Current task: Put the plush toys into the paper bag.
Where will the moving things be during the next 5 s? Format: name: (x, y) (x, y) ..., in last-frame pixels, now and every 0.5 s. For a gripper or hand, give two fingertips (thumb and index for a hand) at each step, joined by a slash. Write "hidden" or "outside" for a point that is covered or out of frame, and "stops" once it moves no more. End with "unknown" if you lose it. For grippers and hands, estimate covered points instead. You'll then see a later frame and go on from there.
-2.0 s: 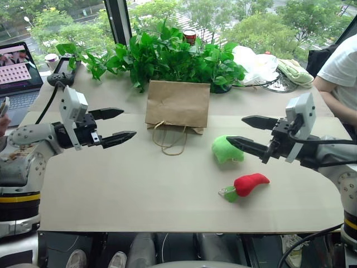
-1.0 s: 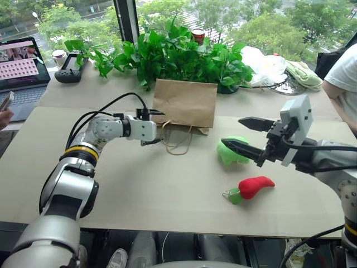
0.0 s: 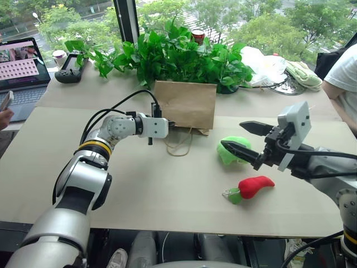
brown paper bag: (184, 107) (186, 108) (184, 118) stops
green plush toy: (234, 150) (234, 150) (231, 149) hidden (233, 148) (234, 149) (233, 149) (232, 149) (229, 149) (231, 134) (232, 120)
left gripper: (175, 123)/(175, 125) (177, 117)/(177, 119) (175, 122)/(175, 124) (180, 112)/(180, 114) (181, 111)/(181, 113) (176, 90)/(176, 93) (177, 91)/(177, 93) (178, 91)/(178, 94) (179, 92)/(180, 94) (180, 94)/(180, 96) (181, 96)/(181, 98)
right gripper: (239, 124)/(220, 142) (234, 130)/(215, 147) (221, 141)/(204, 157) (203, 142)/(201, 143) (192, 136)/(190, 138) (191, 139)/(189, 141) (208, 140)/(202, 145) (224, 140)/(215, 148) (236, 141)/(224, 151) (236, 129)/(227, 137) (235, 118)/(230, 122)

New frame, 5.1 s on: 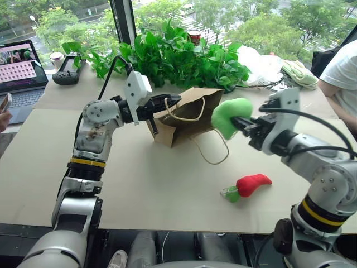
green plush toy: (232, 117) (201, 117) (194, 118) (194, 118) (196, 119) (196, 119) hidden hidden hidden (194, 118) (194, 118)
red chili plush toy: (247, 186) (247, 186) (247, 186) (247, 186) (247, 185) (246, 183) (228, 162) (198, 130) (184, 122) (179, 124) (178, 125)
right gripper: (235, 116)/(230, 119) (205, 116)/(201, 120) (196, 111)/(190, 117) (253, 126)/(229, 137) (254, 158)/(239, 167) (247, 175)/(242, 183) (228, 159)/(224, 165) (197, 126)/(194, 133) (187, 114)/(181, 125) (191, 111)/(181, 129) (194, 125)/(185, 141)

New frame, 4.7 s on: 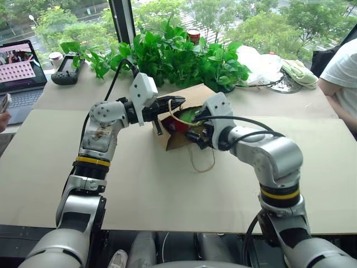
red chili plush toy: (178, 125) (178, 125) (178, 125) (181, 124) (186, 123) (190, 122) (190, 122) (190, 122) (190, 122) hidden hidden
left gripper: (185, 98)/(185, 100) (184, 98)/(185, 101) (184, 99)/(185, 102) (182, 98)/(182, 100) (177, 95)/(178, 97) (174, 92)/(175, 94) (161, 101)/(166, 105) (148, 111)/(157, 116) (152, 120)/(161, 128) (157, 126)/(166, 137) (160, 125)/(171, 140)
right gripper: (196, 113)/(185, 135) (193, 133)/(185, 146) (189, 152)/(186, 157) (189, 147)/(188, 150) (193, 131)/(191, 134) (195, 119)/(194, 122) (209, 114)/(201, 124) (222, 108)/(209, 126) (204, 134)/(200, 139) (190, 132)/(189, 134) (184, 126)/(183, 127)

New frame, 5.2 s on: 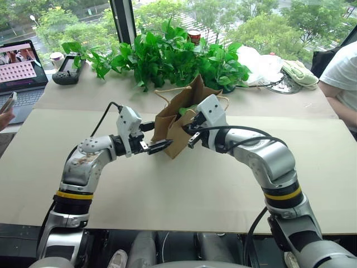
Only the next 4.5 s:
brown paper bag: (185, 117) (186, 117) (187, 117) (188, 117) (186, 113) (183, 127) (188, 161) (187, 159) (186, 158) (185, 157)
green plush toy: (190, 116) hidden hidden hidden hidden hidden hidden hidden hidden (200, 159)
left gripper: (160, 124)/(173, 141) (165, 125)/(174, 137) (170, 127)/(175, 133) (173, 127)/(176, 130) (171, 122)/(173, 123) (159, 130)/(160, 131) (163, 159)/(165, 161) (154, 149)/(155, 157) (146, 139)/(145, 153) (138, 131)/(136, 148)
right gripper: (183, 126)/(182, 127) (181, 126)/(180, 127) (179, 126)/(178, 127) (178, 125)/(177, 127) (194, 135)/(194, 137) (234, 135)/(234, 137) (240, 135)/(240, 137) (242, 137)/(242, 138) (243, 138)/(243, 140) (243, 139)/(243, 141)
human hand: (12, 109)/(15, 115) (12, 109)/(15, 115) (12, 109)/(15, 115) (12, 109)/(15, 115) (11, 108)/(15, 113) (12, 109)/(15, 116) (6, 113)/(18, 116) outside outside outside

